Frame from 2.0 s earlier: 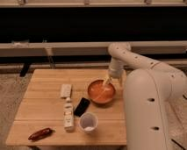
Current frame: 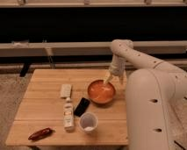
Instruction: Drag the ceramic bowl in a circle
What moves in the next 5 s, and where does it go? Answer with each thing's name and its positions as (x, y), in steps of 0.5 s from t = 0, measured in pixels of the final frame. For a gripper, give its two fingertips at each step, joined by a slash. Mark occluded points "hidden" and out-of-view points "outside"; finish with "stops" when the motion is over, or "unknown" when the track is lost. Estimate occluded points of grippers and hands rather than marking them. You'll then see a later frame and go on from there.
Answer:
orange ceramic bowl: (102, 92) (102, 92) (102, 92) (102, 92) (102, 92) (102, 92) (101, 92) (99, 91) (98, 91) (96, 91) (94, 91)
robot gripper: (104, 84)/(122, 84) (105, 83)/(123, 83) (105, 85)/(122, 85) (105, 88)/(122, 89) (104, 91)/(121, 92) (104, 96)/(120, 96) (109, 97)/(113, 97) (107, 96)/(112, 96) (106, 95)/(110, 95) (105, 94)/(109, 94) (104, 93)/(108, 93)

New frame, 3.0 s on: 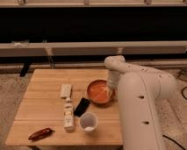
orange ceramic bowl: (101, 92) (99, 91) (98, 91) (96, 91) (94, 91) (93, 91) (91, 90) (90, 90) (88, 90) (87, 90) (86, 89)
black phone: (82, 107) (82, 108) (81, 108) (81, 108) (81, 109) (81, 109) (80, 110) (80, 110) stops
robot gripper: (109, 97)/(113, 97) (107, 96)/(112, 96) (106, 95)/(110, 95) (105, 94)/(109, 94) (104, 93)/(108, 93) (102, 92)/(106, 92) (101, 91)/(105, 91) (100, 90)/(103, 90) (99, 89)/(102, 89) (97, 89)/(100, 89) (96, 88)/(99, 88)

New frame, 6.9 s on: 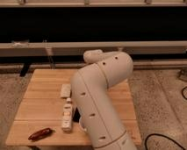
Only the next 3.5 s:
robot gripper: (91, 94)/(94, 94) (92, 96)/(95, 96) (95, 96)/(98, 96) (105, 95)/(108, 95) (110, 94)/(113, 94) (109, 94)/(112, 94) (108, 94)/(111, 94) (103, 93)/(106, 93)

